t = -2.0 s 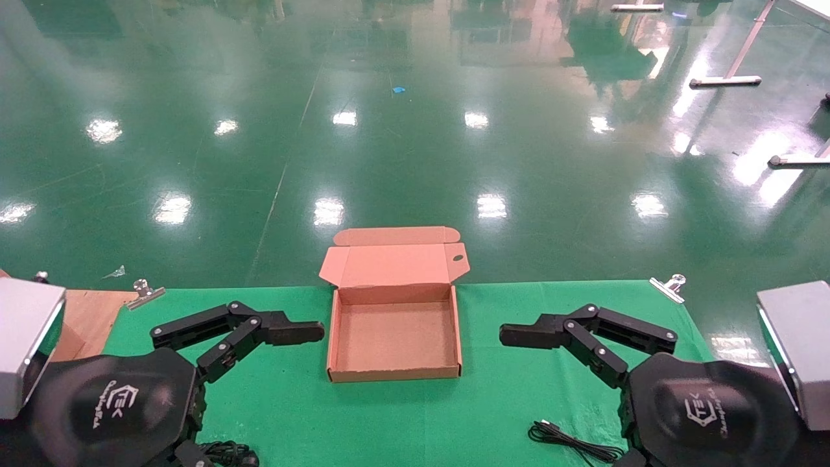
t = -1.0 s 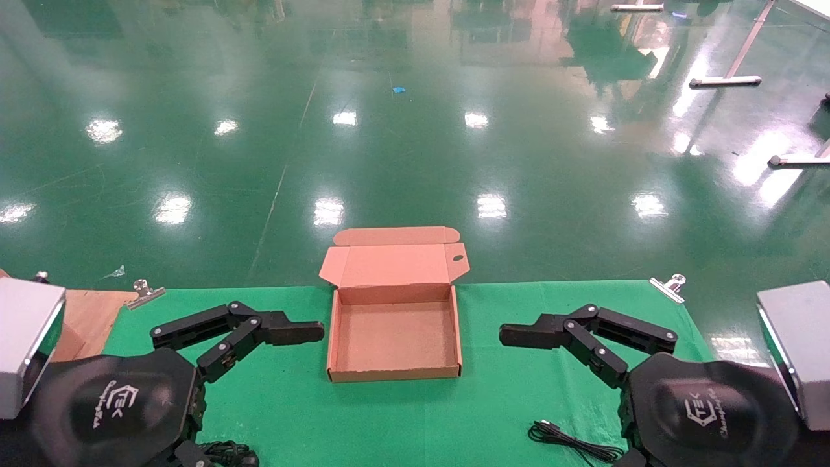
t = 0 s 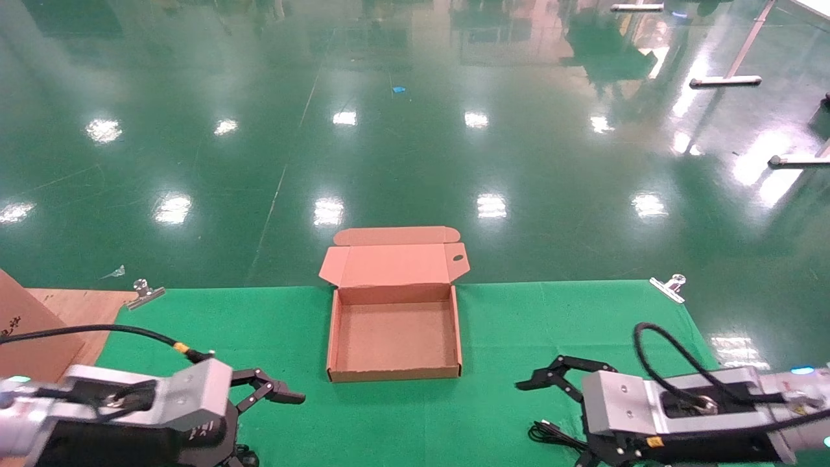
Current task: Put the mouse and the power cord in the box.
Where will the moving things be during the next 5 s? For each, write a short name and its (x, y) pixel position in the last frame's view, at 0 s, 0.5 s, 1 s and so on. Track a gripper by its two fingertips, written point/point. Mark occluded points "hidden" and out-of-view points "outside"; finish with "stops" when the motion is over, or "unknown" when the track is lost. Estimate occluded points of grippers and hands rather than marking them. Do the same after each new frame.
black bundled power cord: (215, 455) (215, 455) (215, 455) (211, 451) (211, 451) (211, 451) (214, 450) (218, 451) (238, 423) (289, 324) (349, 264)
black wired mouse: (652, 462) (652, 462) (652, 462) (652, 458) (652, 458) (652, 458) (652, 458) (652, 460) (608, 433) (508, 317) (459, 257)
robot's left gripper: outside/(301, 402) outside/(249, 412) outside/(227, 415) (204, 457)/(213, 405) (204, 459)/(211, 407) (206, 459)/(213, 410) (210, 461)/(216, 425) (215, 453)/(218, 439) (234, 439)/(236, 428) (288, 338)/(290, 328) (351, 268)/(353, 258)
robot's right gripper: outside/(531, 413) outside/(580, 416) (586, 463)/(569, 408) (581, 445)/(568, 394) (580, 449)/(569, 397) (582, 456)/(571, 406) (578, 455)/(571, 419) (572, 449)/(570, 434) (548, 418)/(547, 414) (509, 301)/(509, 297) (468, 225)/(468, 221)

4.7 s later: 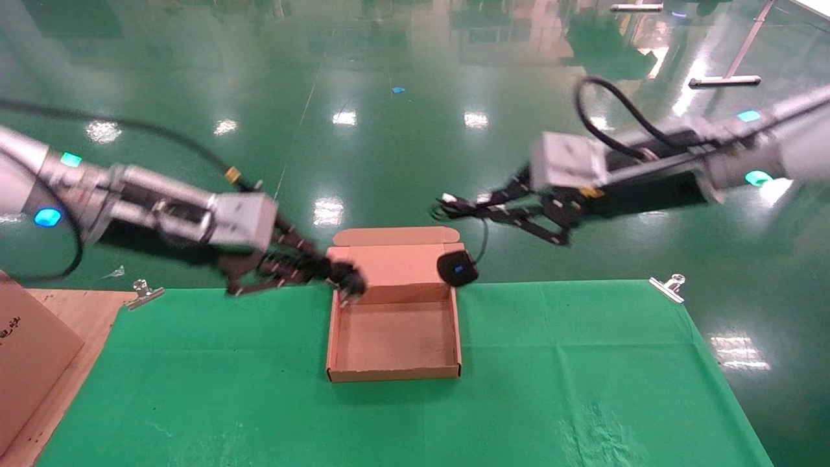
black bundled power cord: (315, 271) (372, 260) (393, 270) (399, 295) (406, 310) stops
black wired mouse: (460, 252) (458, 260) (484, 290) (503, 298) (488, 299) (464, 309) (449, 317) (435, 326) (422, 334) (418, 344) (418, 344)
robot's left gripper: (314, 297)/(316, 287) (374, 261)/(377, 252) (399, 264)/(400, 256) (404, 304)/(404, 297) (406, 309)/(407, 296) (385, 287)/(379, 261) (326, 273)/(308, 235) (320, 278)/(299, 236) (330, 280)/(308, 239) (337, 276)/(313, 235) (349, 265)/(320, 221)
robot's right gripper: (489, 257)/(489, 253) (469, 224)/(469, 220) (496, 243)/(496, 239) (514, 260)/(514, 256) (506, 266)/(506, 262) (462, 269)/(462, 265) (414, 266)/(414, 263) (408, 295)/(408, 292) (409, 303)/(409, 297) (407, 315)/(409, 293) (408, 333)/(420, 289)

